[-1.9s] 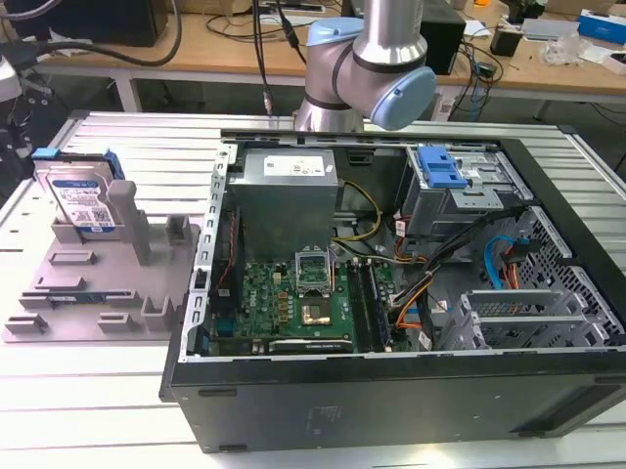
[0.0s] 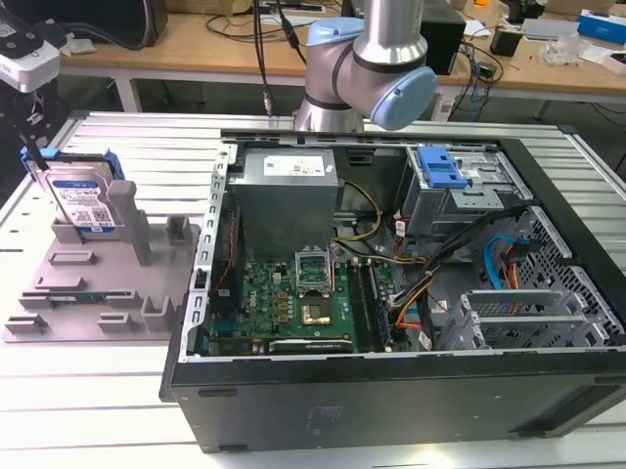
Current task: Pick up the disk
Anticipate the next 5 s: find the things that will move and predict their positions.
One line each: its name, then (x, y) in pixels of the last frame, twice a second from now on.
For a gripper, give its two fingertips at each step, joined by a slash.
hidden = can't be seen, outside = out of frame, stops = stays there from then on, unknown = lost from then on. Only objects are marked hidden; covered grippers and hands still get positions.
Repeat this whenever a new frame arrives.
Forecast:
black robot gripper: (0, 176)/(44, 168) (0, 178)/(45, 167) (0, 180)/(46, 166) (0, 182)/(47, 164) (2, 187)/(46, 164) (5, 191)/(46, 165) (10, 194)/(46, 166) (16, 197)/(48, 167) (21, 198)/(50, 168) (26, 198)/(52, 169) (31, 196)/(54, 167)

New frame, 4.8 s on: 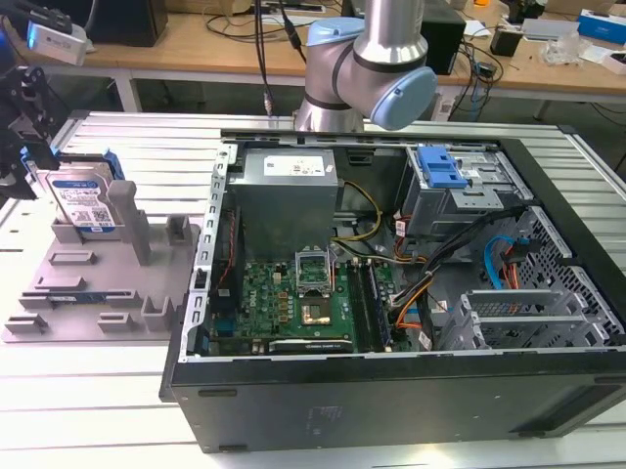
black robot gripper: (29, 198)/(53, 169) (34, 192)/(57, 163) (40, 184)/(62, 157) (49, 167)/(70, 142) (55, 154)/(74, 132) (52, 152)/(70, 129) (48, 153)/(65, 130) (43, 155)/(60, 132) (39, 157)/(55, 135) (38, 160)/(54, 138) (39, 164)/(56, 141)

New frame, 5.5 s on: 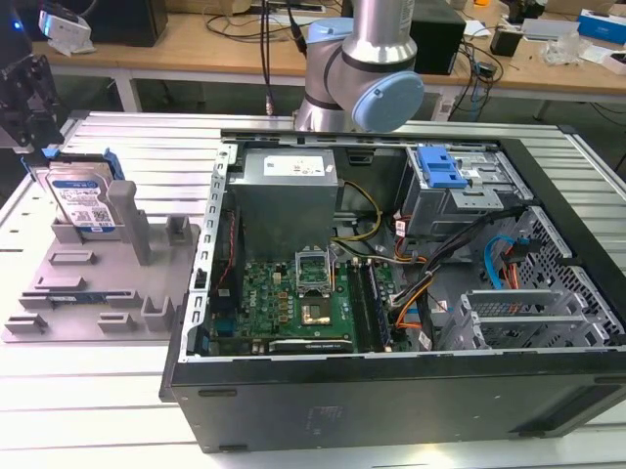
black robot gripper: (40, 167)/(57, 144) (41, 170)/(58, 147) (42, 173)/(59, 150) (44, 176)/(60, 153) (45, 179)/(59, 160) (47, 181)/(57, 167) (50, 182)/(55, 175) stops

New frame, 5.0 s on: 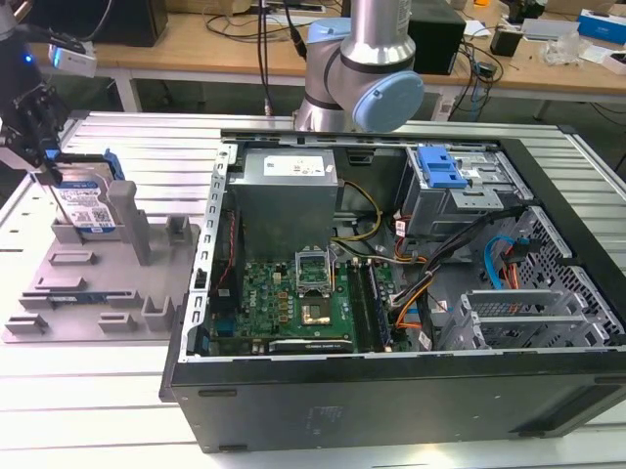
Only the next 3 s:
hard disk in blue caddy: (82, 195) (78, 185) (71, 169) (61, 149) (54, 134) (42, 105) (35, 88)
black robot gripper: (51, 186)/(56, 179) (44, 173)/(49, 167) (34, 155)/(39, 148) (21, 131)/(26, 124) (11, 112)/(17, 106) outside outside

